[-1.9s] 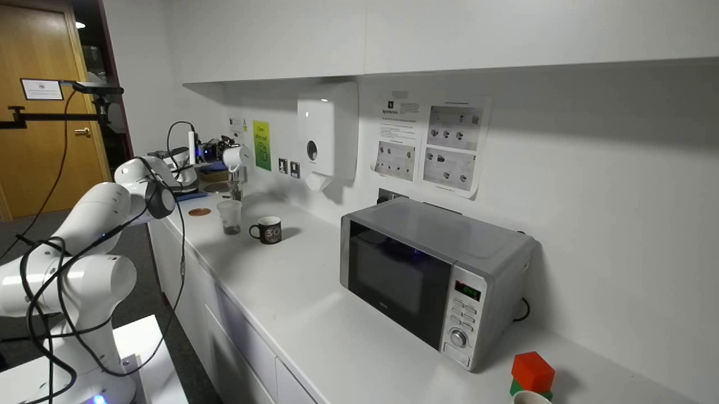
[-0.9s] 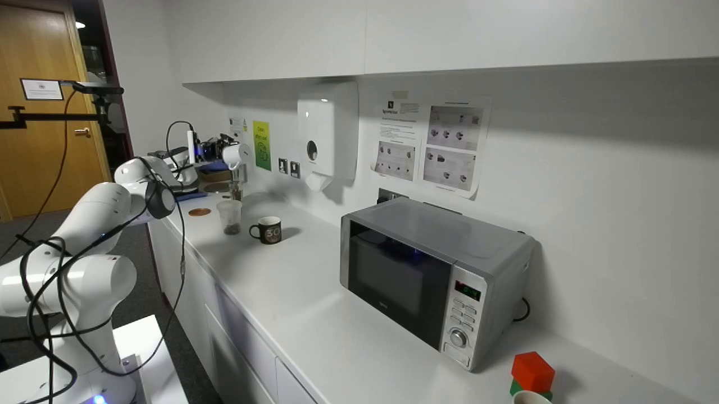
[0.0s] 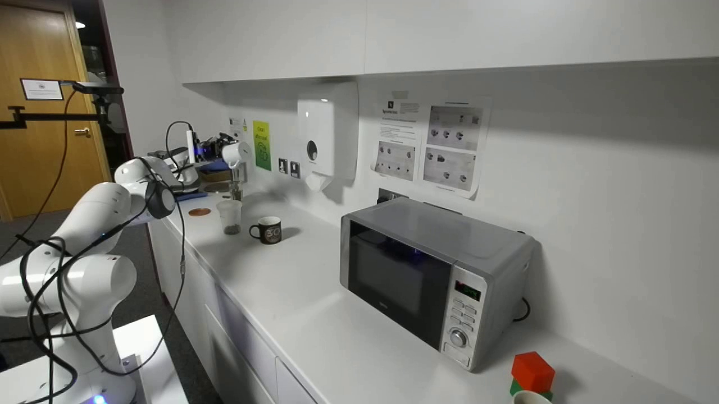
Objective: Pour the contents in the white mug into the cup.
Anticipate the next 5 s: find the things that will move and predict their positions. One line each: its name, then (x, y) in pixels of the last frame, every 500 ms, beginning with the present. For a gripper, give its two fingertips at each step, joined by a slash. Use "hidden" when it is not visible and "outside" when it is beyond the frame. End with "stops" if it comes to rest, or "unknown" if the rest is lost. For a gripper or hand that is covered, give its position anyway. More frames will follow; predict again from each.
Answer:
white mug: (236, 153) (236, 152) (236, 151) (235, 149) (235, 147) (236, 148) (237, 152) (238, 159) (236, 166) (224, 165) (213, 163)
gripper: (238, 141)/(238, 142) (237, 140)/(238, 141) (237, 138)/(237, 139) (236, 136)/(236, 137) (235, 134)/(235, 135) (235, 135)/(236, 136) (238, 140)/(239, 141) (242, 147)/(242, 148) (243, 154)/(243, 155) (228, 153)/(228, 155) (215, 151)/(215, 152)

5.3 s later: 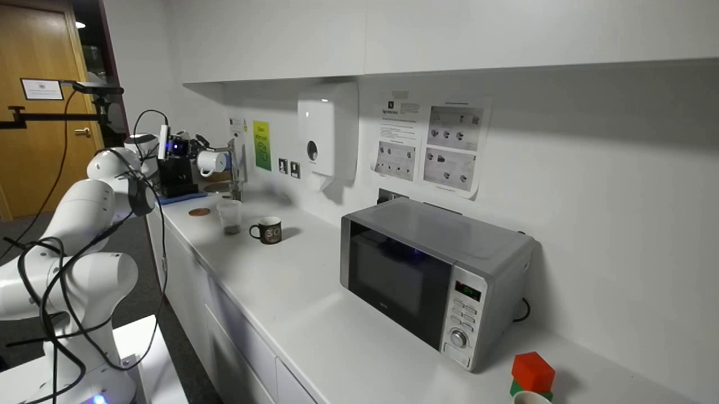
gripper: (216, 150)/(216, 152) (218, 150)/(218, 152) (218, 150)/(218, 151) (219, 152)/(219, 153) (219, 152)/(219, 153) (219, 152)/(219, 153) (219, 152)/(219, 153) (219, 152)/(219, 153) (219, 155)/(219, 156) (222, 155)/(222, 157) (231, 159)/(230, 160)

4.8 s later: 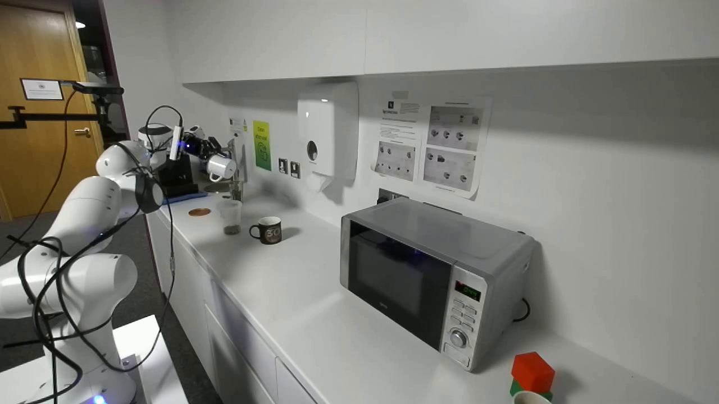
white mug: (221, 168) (227, 171) (228, 177) (227, 182) (227, 184) (228, 186) (229, 188) (227, 187) (224, 184) (218, 181) (211, 180)
gripper: (227, 157)/(227, 158) (234, 161)/(233, 162) (235, 170)/(235, 171) (235, 176)/(234, 177) (235, 179)/(234, 180) (237, 182)/(237, 182) (239, 186)/(238, 186) (241, 188)/(241, 188) (239, 185)/(238, 185) (227, 180)/(226, 180) (221, 178)/(220, 179)

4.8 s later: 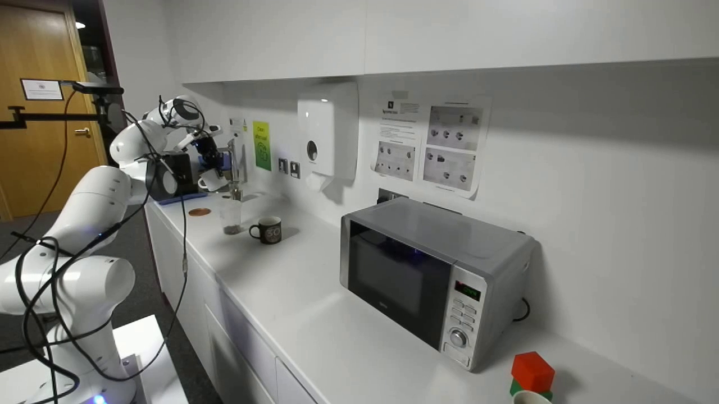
white mug: (212, 180) (209, 181) (209, 181) (210, 182) (212, 183) (214, 185) (217, 186) (218, 186) (220, 184) (224, 183) (229, 182)

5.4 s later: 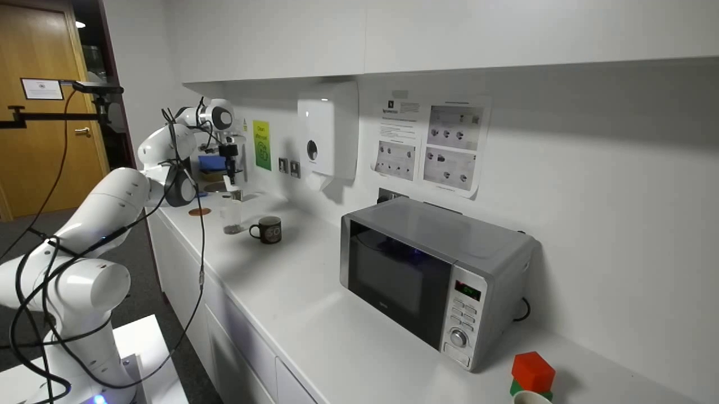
white mug: (233, 182) (233, 184) (243, 184) (254, 183) (264, 183) (264, 183) (264, 183) (264, 184) (267, 186) (275, 188) (284, 190)
gripper: (234, 186)/(234, 186) (234, 188)/(234, 187) (237, 190)/(237, 189) (251, 190)/(251, 190) (262, 190)/(263, 189) (264, 190)/(265, 190) (261, 189)/(261, 189) (261, 190)/(261, 189) (262, 192)/(263, 191) (274, 193)/(275, 193) (280, 196)/(281, 196)

